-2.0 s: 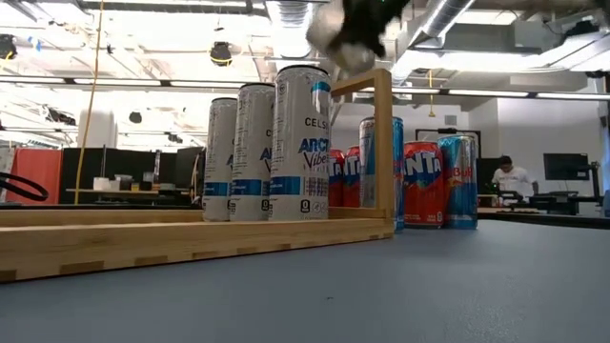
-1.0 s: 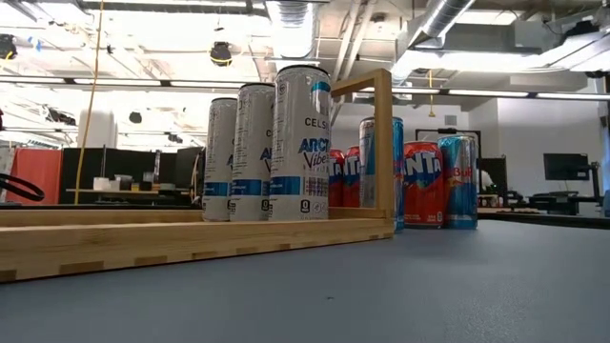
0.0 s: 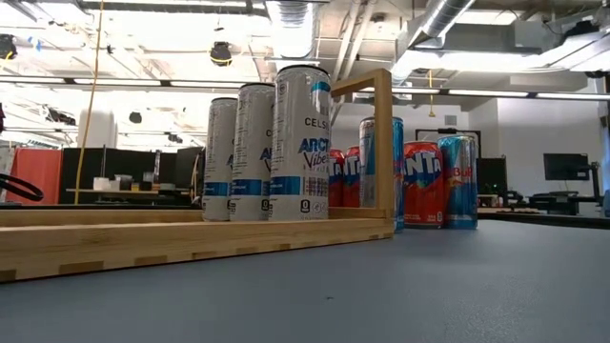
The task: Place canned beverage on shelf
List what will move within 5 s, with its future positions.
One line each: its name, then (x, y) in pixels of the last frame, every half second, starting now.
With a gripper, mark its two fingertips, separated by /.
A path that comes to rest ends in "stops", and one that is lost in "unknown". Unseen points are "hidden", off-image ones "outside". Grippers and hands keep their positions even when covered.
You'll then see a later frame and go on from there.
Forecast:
white Celsius Tropical Vibe can: hidden hidden hidden hidden hidden (296, 2) (293, 3) (290, 3) (281, 4) (270, 8) (257, 15)

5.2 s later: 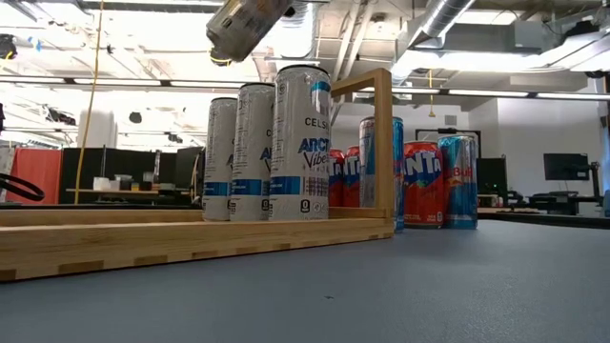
white Celsius Tropical Vibe can: (251, 18) (254, 20) (258, 21) (262, 23) (260, 22) (248, 18) (217, 18) (199, 59) (181, 99) (183, 119) (197, 113)
robot's left gripper: outside (302, 8)/outside (305, 6)/outside (303, 7)/outside (303, 8)/outside outside outside outside outside stops
robot's right gripper: outside outside outside outside outside outside outside (197, 0)/(196, 5) (206, 43)/(200, 42) (214, 74)/(200, 67) (220, 70)/(203, 62)

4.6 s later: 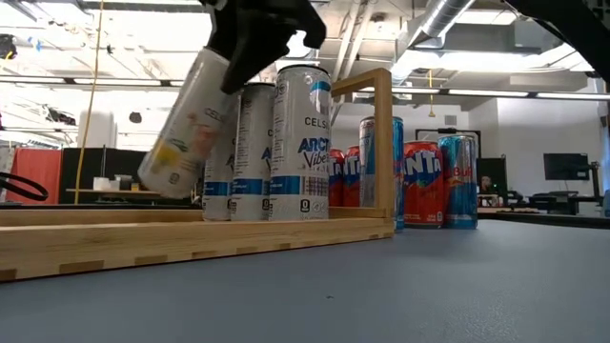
white Celsius Tropical Vibe can: (190, 123) (198, 110) (219, 105) (237, 114) (255, 123) (264, 130) stops
robot's left gripper: outside outside outside outside outside outside outside outside outside outside (255, 15)/outside
robot's right gripper: (221, 79)/(206, 72) (226, 64)/(207, 56) (256, 51)/(228, 44) (274, 51)/(243, 51) (283, 62)/(252, 65) (280, 57)/(242, 62) (273, 42)/(241, 48) outside outside outside outside

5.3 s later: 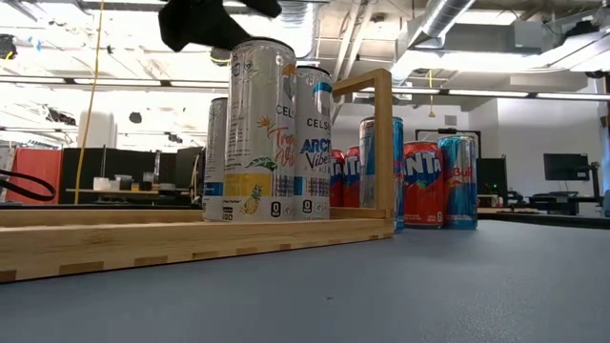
white Celsius Tropical Vibe can: (260, 131) (262, 132) (258, 133) (259, 133) (261, 133) (261, 132) (259, 131) (245, 126) (207, 116) (177, 110) (173, 112)
robot's left gripper: (266, 36)/outside (270, 54)/(286, 22) (263, 54)/(276, 29) (268, 39)/(279, 13) (268, 53)/(283, 28) (267, 58)/(282, 34) (270, 66)/(285, 43) (256, 54)/(271, 30) (215, 44)/(228, 27) (193, 30)/(203, 8) (180, 58)/(185, 30)

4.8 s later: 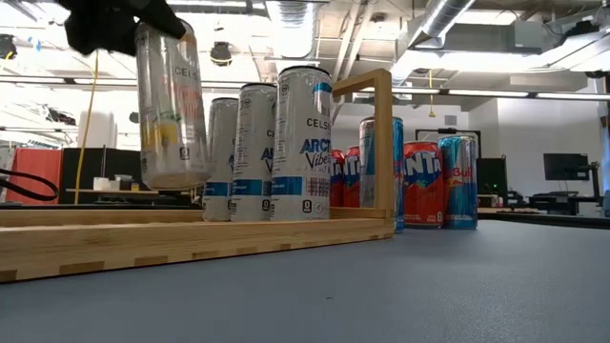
white Celsius Tropical Vibe can: (173, 105) (173, 123) (173, 142) (177, 151) (181, 154) (179, 153) (173, 154) stops
robot's left gripper: (182, 41)/(190, 13) (192, 76)/(196, 57) (188, 82)/(192, 73) (193, 91)/(198, 85) (196, 91)/(203, 80) (193, 93)/(199, 83) (172, 96)/(177, 84) (157, 86)/(160, 68) (122, 89)/(121, 64) (123, 89)/(125, 64) (126, 87)/(130, 61)
robot's right gripper: outside outside outside outside outside outside outside outside outside (163, 48)/(162, 56) (165, 68)/(165, 68)

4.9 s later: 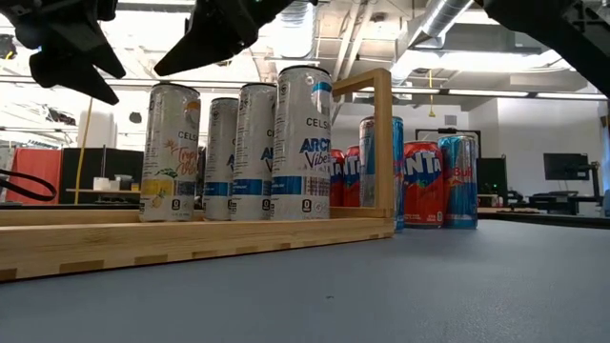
robot's left gripper: (126, 87)/(130, 61) (127, 87)/(132, 61) (126, 87)/(133, 61) (130, 85)/(138, 60) (134, 93)/(145, 73) (134, 108)/(145, 92) (140, 123)/(152, 113) (146, 136)/(161, 129) (144, 136)/(159, 131) (126, 129)/(140, 115) (133, 98)/(148, 74)
robot's right gripper: (165, 67)/(164, 68) (176, 82)/(174, 82) (176, 100)/(173, 98) (190, 109)/(190, 104) (179, 89)/(180, 87) outside outside outside outside outside (256, 91)/(264, 94)

